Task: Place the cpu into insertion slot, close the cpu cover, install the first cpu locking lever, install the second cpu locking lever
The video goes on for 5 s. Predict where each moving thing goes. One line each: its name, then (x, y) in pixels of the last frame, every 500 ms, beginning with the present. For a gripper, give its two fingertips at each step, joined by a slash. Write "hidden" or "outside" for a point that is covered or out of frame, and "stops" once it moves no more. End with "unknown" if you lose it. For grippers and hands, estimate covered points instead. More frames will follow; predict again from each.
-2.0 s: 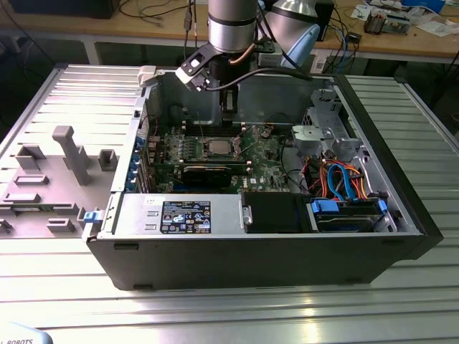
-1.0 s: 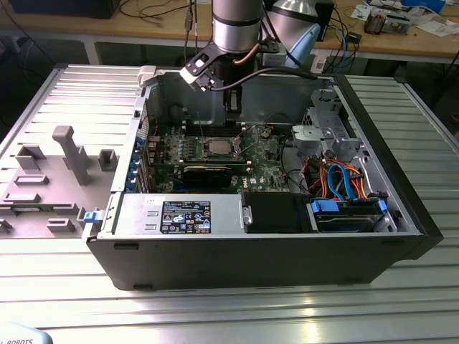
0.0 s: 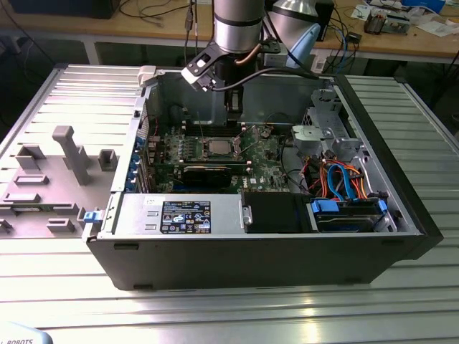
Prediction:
gripper: (231, 126)/(231, 126) (232, 126)/(232, 126) (236, 126)/(236, 126) (239, 127)/(239, 126) (239, 127)/(239, 126) (239, 127)/(239, 126) (240, 127)/(240, 126) (243, 127)/(243, 126) (247, 127)/(247, 127) stops

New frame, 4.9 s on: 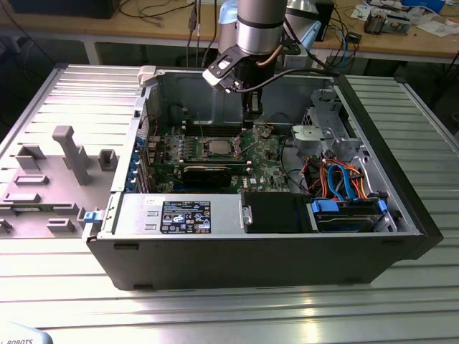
gripper: (247, 127)/(247, 127) (247, 127)/(247, 127) (248, 127)/(248, 127) (248, 127)/(248, 127) (249, 127)/(249, 127) (254, 127)/(254, 127) (255, 127)/(255, 127) (255, 127)/(255, 127) (256, 127)/(256, 127) (259, 127)/(259, 127) (262, 128)/(262, 128)

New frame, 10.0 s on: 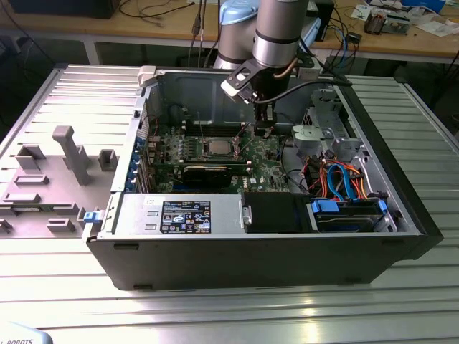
gripper: (259, 134)/(259, 134) (259, 134)/(259, 134) (258, 134)/(258, 134) (257, 134)/(257, 134) (256, 135)/(256, 134) (255, 135)/(255, 134) (254, 135)/(254, 135) (253, 135)/(253, 135) stops

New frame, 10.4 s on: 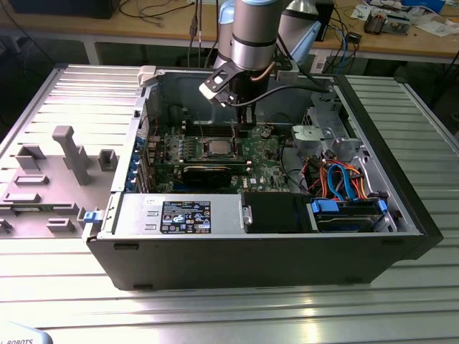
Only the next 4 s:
metal CPU socket cover: (234, 137) (224, 143) (219, 145) stops

